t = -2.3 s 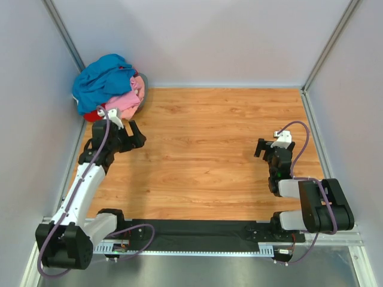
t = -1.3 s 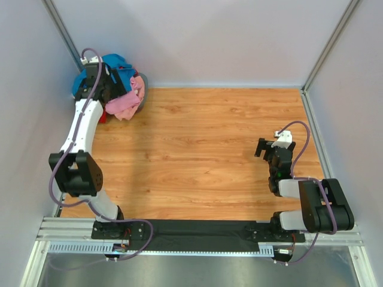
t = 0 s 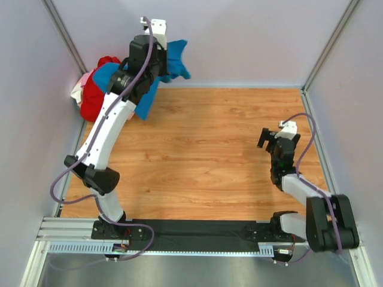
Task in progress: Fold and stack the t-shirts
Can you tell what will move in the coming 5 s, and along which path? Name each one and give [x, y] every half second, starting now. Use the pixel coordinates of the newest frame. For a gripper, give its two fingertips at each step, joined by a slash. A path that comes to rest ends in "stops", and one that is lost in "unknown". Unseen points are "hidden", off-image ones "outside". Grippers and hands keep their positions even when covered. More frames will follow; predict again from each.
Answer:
blue t-shirt: [145, 77] [201, 127] [227, 151] [227, 151] [226, 151] [235, 144] [237, 147] [234, 150] [231, 152] [231, 152] [223, 134]
robot's left gripper: [163, 60]/[163, 60] [197, 132]/[214, 140] [181, 157]/[199, 163] [183, 172]/[198, 177] [179, 177]/[195, 182] [195, 184]/[210, 189] [209, 177]/[226, 182] [200, 159]/[214, 164] [209, 120]/[224, 124] [222, 137]/[225, 138] [206, 99]/[206, 99]
robot's right gripper: [264, 134]/[284, 138] [285, 108]/[307, 119] [276, 142]/[292, 154] [269, 152]/[280, 163] [267, 147]/[268, 148] [280, 110]/[280, 110] [290, 119]/[290, 119] [297, 139]/[297, 139] [287, 163]/[287, 163] [284, 163]/[284, 163] [293, 129]/[293, 129]

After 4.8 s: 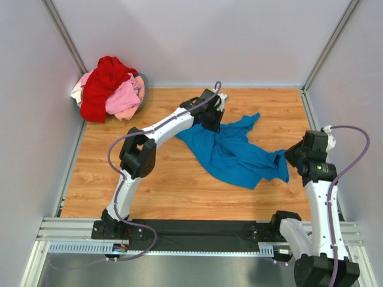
blue t-shirt: [231, 152] [214, 127] [201, 144] [197, 138] [217, 158] [217, 157] [217, 157] [217, 157] [219, 159] [225, 158] [224, 156]
robot's left gripper: [219, 130]/[219, 130] [154, 71]/[154, 71] [156, 103]/[156, 103] [185, 46]/[185, 46] [215, 128]/[230, 131] [193, 145]/[211, 154] [206, 190]/[221, 204] [212, 194]/[212, 194] [207, 180]/[207, 180] [189, 141]/[202, 148] [193, 151]/[207, 161]
robot's right gripper: [286, 153]/[286, 153] [310, 109]/[310, 109] [322, 121]/[322, 121] [308, 111]/[308, 111] [297, 151]/[297, 151] [295, 141]/[295, 141] [292, 146]/[292, 146] [287, 150]/[287, 150] [288, 147]/[288, 147] [284, 143]/[284, 143] [283, 141]/[283, 141]

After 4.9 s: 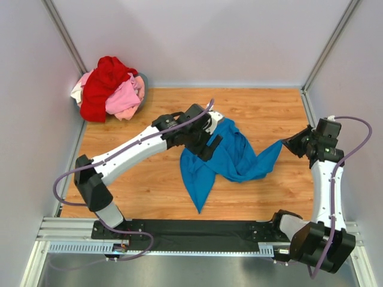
blue t-shirt: [224, 156] [224, 156] [224, 156] [221, 156] [205, 160] [211, 155] [211, 155] [211, 155] [210, 155] [207, 155] [207, 155]
robot's left gripper: [196, 147]/[210, 158] [190, 164]/[200, 172] [195, 164]/[198, 167] [205, 152]/[205, 152] [166, 112]/[166, 112] [162, 139]/[179, 145] [159, 154]/[171, 157] [151, 160]/[165, 164] [148, 156]/[148, 156] [124, 149]/[143, 149] [151, 163]/[165, 165]
robot's right gripper: [283, 141]/[283, 141] [283, 141]/[283, 141] [282, 142]/[282, 142] [285, 144]/[285, 144] [293, 144]/[293, 144] [287, 146]/[287, 146] [283, 146]/[283, 146] [280, 145]/[280, 145] [279, 144]/[279, 144] stops

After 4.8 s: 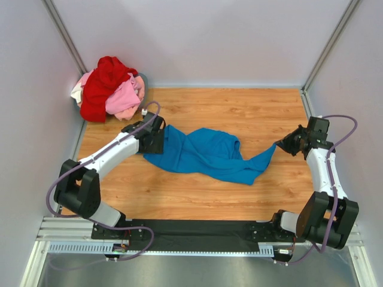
blue t-shirt: [207, 155] [207, 155] [207, 155] [207, 155] [207, 155] [208, 155] [205, 151] [198, 165] [207, 175] [220, 172] [217, 168]
robot's left gripper: [142, 151]/[158, 152] [157, 165]/[168, 166] [160, 165]/[166, 165] [158, 164]/[163, 165] [162, 164]/[163, 164] [162, 159]/[162, 159] [145, 132]/[145, 132] [94, 133]/[94, 133] [51, 157]/[51, 157] [134, 91]/[134, 91] [140, 120]/[158, 118]
robot's right gripper: [277, 143]/[277, 143] [277, 143]/[277, 143] [277, 143]/[277, 143] [276, 143]/[276, 143] [276, 143]/[276, 143] [276, 143]/[276, 143] [284, 128]/[284, 128] [329, 123]/[329, 123] outside [327, 63]/[327, 63] [268, 95]/[285, 103]

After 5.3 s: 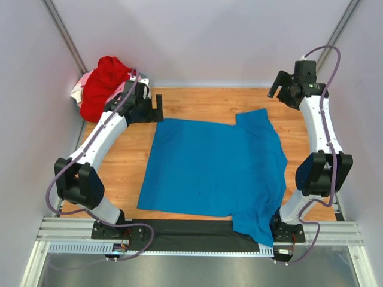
blue t-shirt: [219, 170] [219, 170] [219, 170] [212, 160] [209, 156] stops
robot's left gripper: [144, 120]/[163, 119] [161, 137]/[177, 136] [163, 129]/[180, 128] [150, 121]/[166, 119] [146, 118]/[163, 117] [129, 146]/[150, 143] [129, 197]/[147, 191] [127, 199]/[140, 191] [130, 197]/[137, 193] [134, 193]/[134, 193] [136, 189]/[136, 189]
robot's right gripper: [270, 97]/[288, 105] [261, 124]/[277, 131] [253, 132]/[266, 136] [241, 116]/[254, 120] [239, 112]/[254, 116] [251, 116]/[269, 123] [236, 166]/[253, 171] [236, 169]/[252, 173] [236, 171]/[252, 174] [229, 188]/[246, 189] [240, 214]/[252, 213]

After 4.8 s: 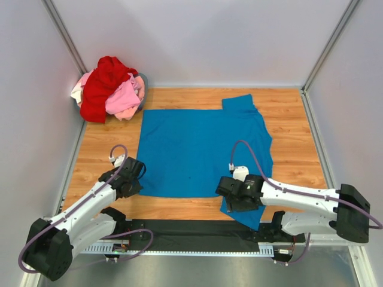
blue t-shirt: [209, 156] [209, 156] [209, 155] [209, 150] [207, 143] [207, 140] stops
robot's left gripper: [135, 190]/[135, 190] [139, 187]/[139, 187] [140, 187]/[140, 187] [140, 173]/[140, 173] [138, 161]/[138, 161] [139, 157]/[139, 157] [140, 155]/[140, 155] [134, 150]/[150, 146] [132, 174]/[146, 167] [135, 176]/[148, 169] [134, 173]/[145, 167]
robot's right gripper: [232, 209]/[247, 207] [245, 219]/[253, 219] [249, 218]/[249, 218] [251, 187]/[251, 187] [252, 156]/[252, 156] [249, 143]/[249, 143] [249, 142]/[249, 142] [248, 130]/[264, 129] [269, 151]/[282, 162] [265, 168]/[272, 177] [267, 171]/[270, 175]

